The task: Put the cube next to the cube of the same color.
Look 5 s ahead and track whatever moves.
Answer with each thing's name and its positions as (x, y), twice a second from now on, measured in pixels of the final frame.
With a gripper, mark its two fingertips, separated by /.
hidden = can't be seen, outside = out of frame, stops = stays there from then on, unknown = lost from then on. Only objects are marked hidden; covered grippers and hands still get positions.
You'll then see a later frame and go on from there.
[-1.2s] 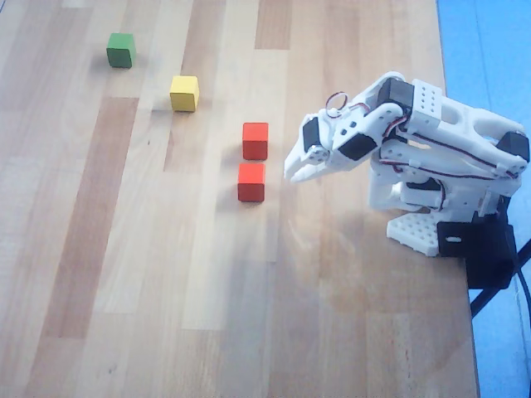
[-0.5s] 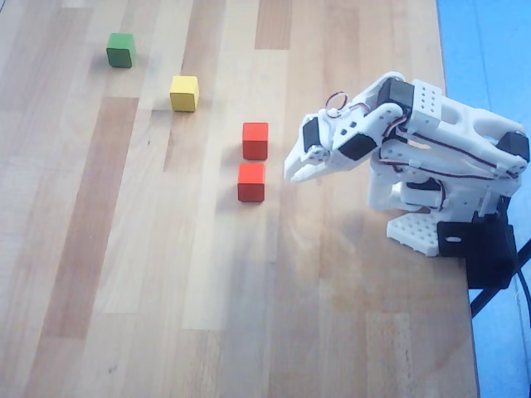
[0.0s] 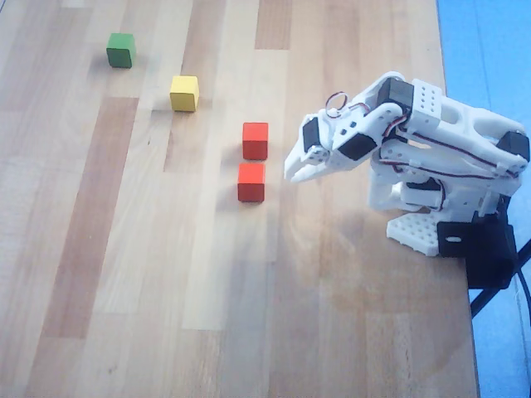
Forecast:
red cube: (251, 182) (251, 182) (251, 182) (251, 182) (252, 182) (253, 182) (256, 171) (251, 116) (254, 98) (257, 102) (257, 111)
white robot gripper: (286, 177)/(292, 181) (277, 152)/(284, 155) (255, 163)/(280, 162) (233, 174)/(275, 169) (229, 180)/(273, 175) (236, 182)/(272, 179) (239, 172)/(272, 166) (235, 117)/(269, 112) (238, 97)/(271, 95) (241, 100)/(273, 100) (239, 111)/(272, 111)

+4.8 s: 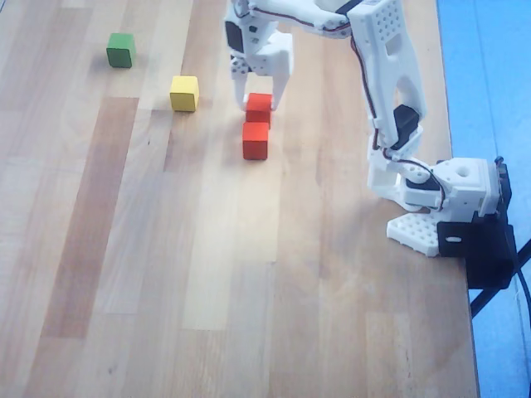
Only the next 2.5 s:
white robot gripper: (242, 109)/(274, 109) (234, 114)/(270, 113) (230, 99)/(279, 102) (254, 121)/(276, 122) (273, 148)/(281, 150) (281, 171)/(288, 175)

